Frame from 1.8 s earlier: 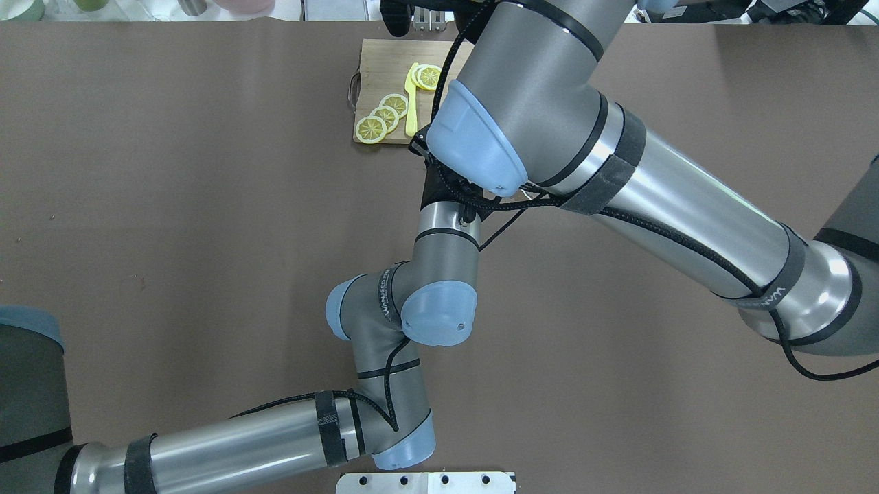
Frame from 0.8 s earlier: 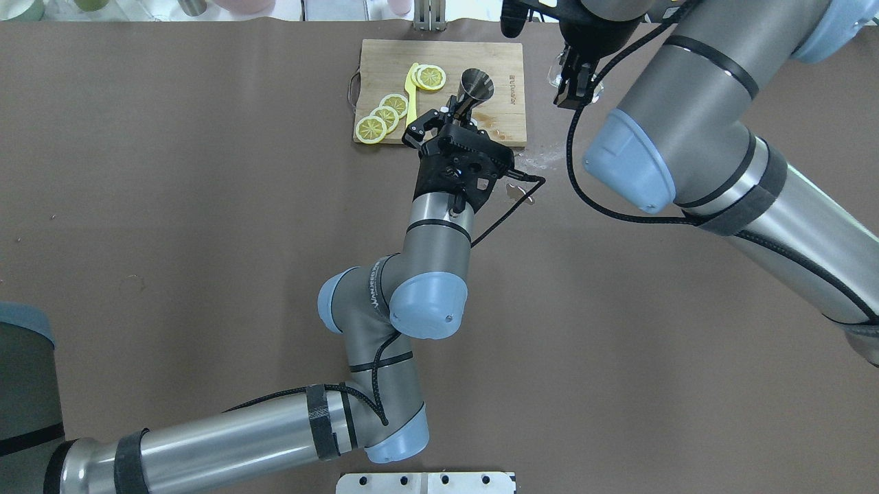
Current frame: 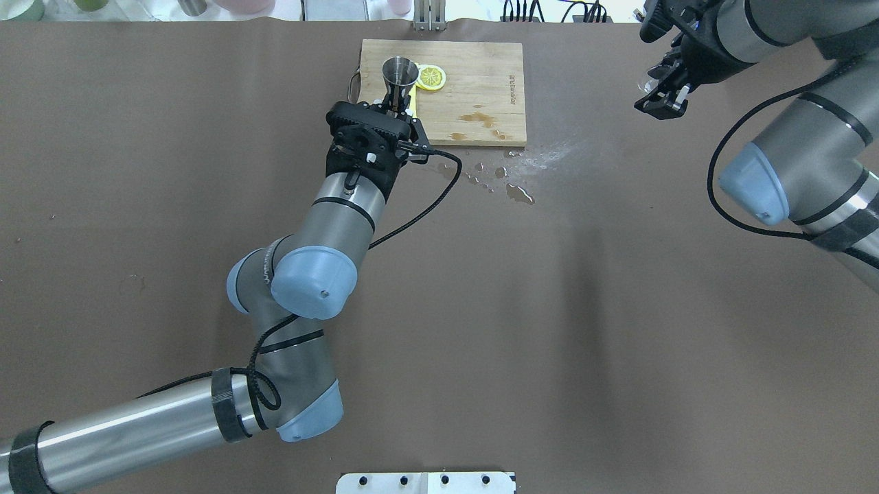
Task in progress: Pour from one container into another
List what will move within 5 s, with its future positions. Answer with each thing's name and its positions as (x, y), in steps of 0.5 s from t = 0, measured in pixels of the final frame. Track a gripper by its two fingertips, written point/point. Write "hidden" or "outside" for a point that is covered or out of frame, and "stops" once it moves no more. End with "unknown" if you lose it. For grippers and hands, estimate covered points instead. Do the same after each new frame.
steel double-cone jigger: (400, 92) (334, 97) (253, 120) (172, 145) (106, 165) (76, 198) (78, 231) (78, 248) (81, 256) (84, 264) (88, 268)
small clear glass cup: (657, 89) (689, 111) (725, 134) (742, 146) (733, 152) (691, 170) (681, 183) (684, 190) (686, 192) stops
robot's left gripper: (391, 94)/(405, 99) (326, 100)/(339, 105) (249, 123)/(263, 127) (171, 146)/(185, 151) (109, 165)/(124, 167) (81, 196)/(95, 198) (85, 227)/(99, 227) (84, 244)/(98, 244) (84, 253)/(97, 253) (88, 261)/(101, 261) (93, 266)/(106, 266)
robot's right gripper: (641, 105)/(653, 77) (674, 117)/(692, 95) (708, 135)/(728, 119) (739, 144)/(760, 130) (715, 150)/(735, 136) (672, 168)/(692, 154) (665, 179)/(684, 166) (668, 186)/(687, 172) (671, 190)/(690, 176) (669, 193)/(693, 174) (668, 196)/(700, 169)

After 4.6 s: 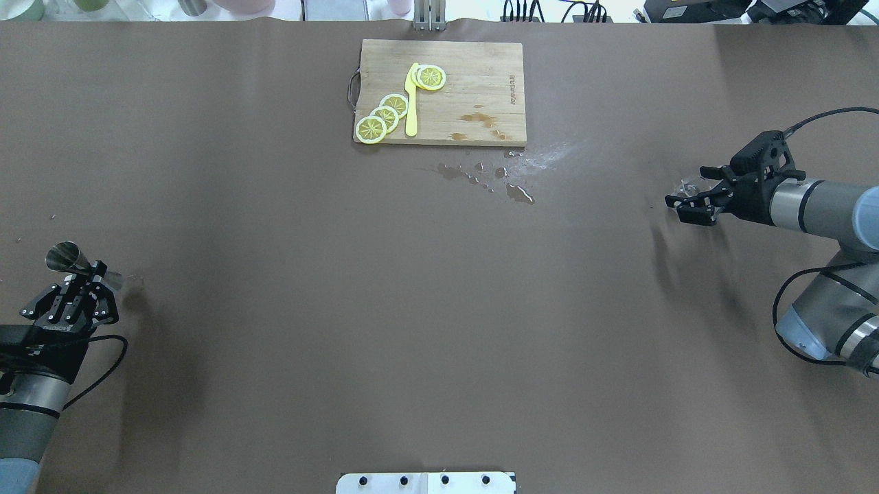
steel double-cone jigger: (85, 266) (89, 269) (92, 271) (96, 273) (100, 274) stops
robot's left gripper: (89, 263)/(102, 263) (94, 266)/(107, 266) (98, 267)/(110, 268) (99, 268)/(111, 268) (101, 268)/(113, 268) (101, 269)/(119, 268) (99, 269)/(122, 269) (83, 274)/(133, 274) (83, 272)/(134, 272) (70, 262)/(125, 262) (58, 257)/(115, 257)
robot's right gripper: (668, 195)/(697, 172) (675, 196)/(707, 168) (764, 189)/(797, 166) (877, 193)/outside outside outside outside outside outside outside outside

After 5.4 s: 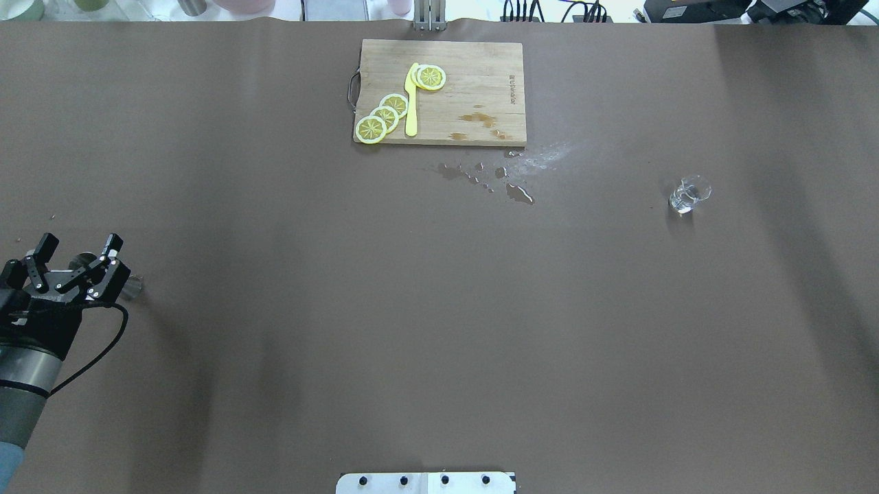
robot's left gripper: (56, 236)/(117, 236) (114, 170)/(180, 175) (217, 96)/(287, 106) (270, 71)/(338, 91) (271, 87)/(333, 112) (234, 85)/(293, 111) (116, 57)/(172, 85) outside/(26, 96) outside outside outside

